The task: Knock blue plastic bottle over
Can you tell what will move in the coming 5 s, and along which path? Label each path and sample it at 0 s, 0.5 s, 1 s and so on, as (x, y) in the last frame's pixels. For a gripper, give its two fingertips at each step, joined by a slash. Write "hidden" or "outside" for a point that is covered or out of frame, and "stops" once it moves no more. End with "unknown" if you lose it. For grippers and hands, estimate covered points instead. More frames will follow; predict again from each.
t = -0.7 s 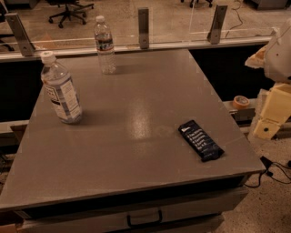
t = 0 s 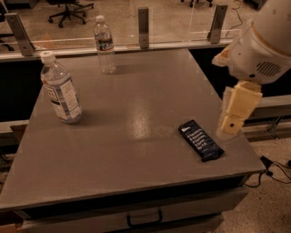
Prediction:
blue plastic bottle with white label: (62, 90) (62, 90) (62, 90) (62, 90) (62, 90) (62, 90) (63, 90) (70, 86) (90, 70) (104, 64) (104, 85)
robot gripper with yellow fingers: (224, 137)/(213, 62) (155, 130)/(145, 56) (118, 124)/(113, 53) (98, 119)/(100, 53) (78, 115)/(86, 53) (66, 108)/(74, 63) (54, 100)/(62, 72) (54, 92)/(61, 75) (77, 78)/(83, 61) (93, 75)/(97, 58) (97, 97)/(100, 78)

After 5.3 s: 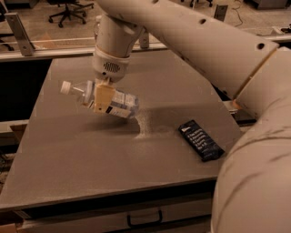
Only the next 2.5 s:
blue plastic bottle with white label: (104, 98) (105, 113) (108, 126) (112, 125) (112, 127) (112, 129)
robot gripper with yellow fingers: (99, 112)/(101, 92) (101, 129)/(103, 106) (101, 141)/(103, 116) (105, 139)/(106, 104) (116, 131)/(116, 79) (141, 105)/(157, 49)

